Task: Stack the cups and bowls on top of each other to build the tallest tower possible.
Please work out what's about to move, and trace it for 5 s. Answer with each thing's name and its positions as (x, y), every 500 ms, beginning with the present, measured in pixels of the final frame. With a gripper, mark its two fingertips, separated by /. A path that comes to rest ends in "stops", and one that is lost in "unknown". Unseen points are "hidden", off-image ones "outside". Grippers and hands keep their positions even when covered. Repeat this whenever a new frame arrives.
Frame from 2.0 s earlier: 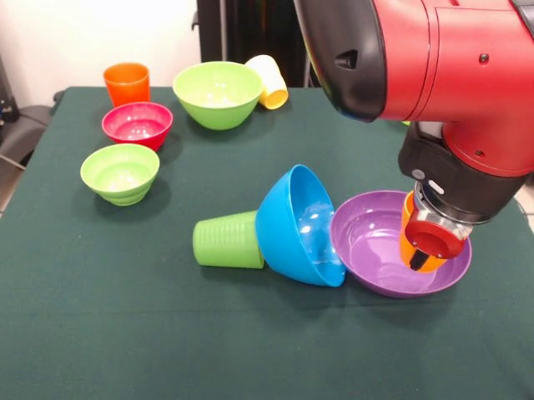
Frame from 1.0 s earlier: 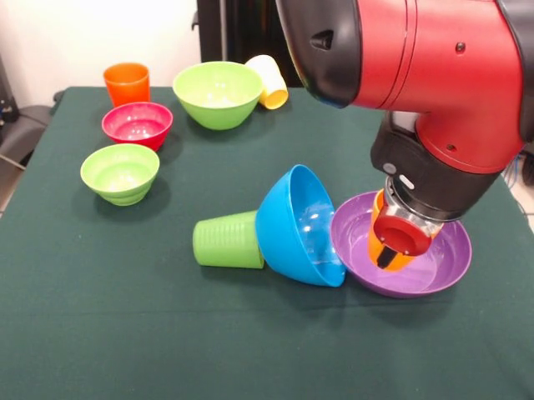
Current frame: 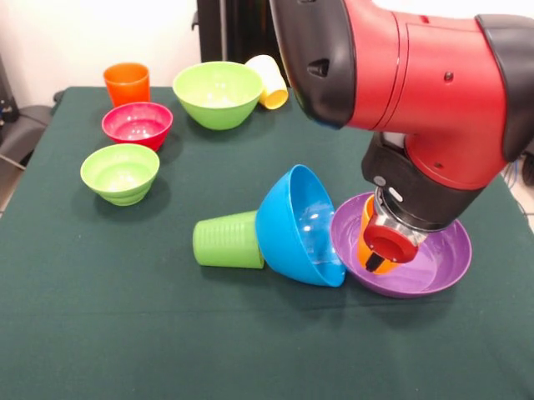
yellow-orange cup: (389, 232) (380, 223) (375, 199) (388, 211) (387, 217) (396, 219) (405, 215) (416, 215) (409, 214) stops
gripper: (377, 260)/(377, 260) (371, 259)/(371, 259) (361, 236)/(361, 236) (368, 226)/(368, 226) (371, 243)/(371, 243) (375, 246)/(375, 246) (388, 244)/(388, 244) (395, 237)/(395, 237) (406, 222)/(394, 244) (410, 225)/(398, 247) (415, 224)/(404, 246)

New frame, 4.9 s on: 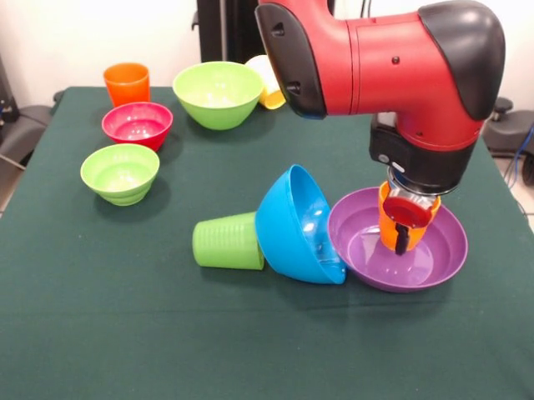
yellow-orange cup: (410, 216) (417, 220) (420, 223) (420, 223) (419, 223) (403, 227) stops
gripper: (415, 224)/(404, 246) (420, 226)/(409, 248) (429, 232)/(419, 254) (432, 230)/(426, 251) (408, 237)/(403, 257) (383, 235)/(378, 255) (385, 230)/(380, 250) (412, 221)/(405, 244) (430, 212)/(423, 237) (473, 186)/(466, 213) (488, 201)/(485, 228)

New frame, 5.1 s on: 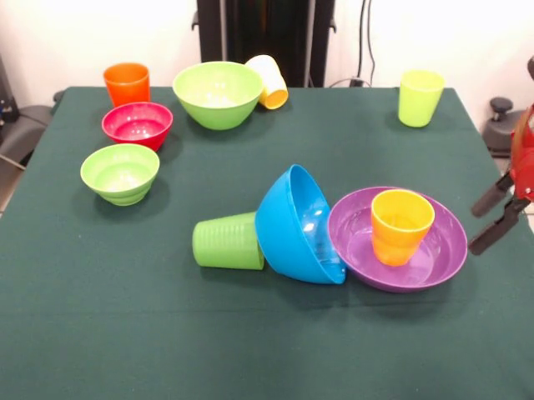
gripper: (477, 218)/(476, 245) (448, 231)/(449, 260) (373, 239)/(374, 274) (376, 252)/(377, 288) (354, 280)/(352, 316) (305, 314)/(297, 352) (317, 310)/(304, 347) (338, 282)/(324, 318) (371, 285)/(361, 322) (368, 283)/(361, 321) (374, 288)/(369, 326)

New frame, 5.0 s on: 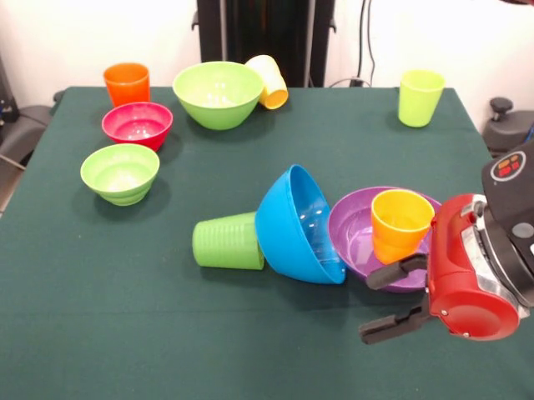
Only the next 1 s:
gripper: (373, 287)/(367, 325) (375, 293)/(371, 332) (359, 293)/(357, 333)

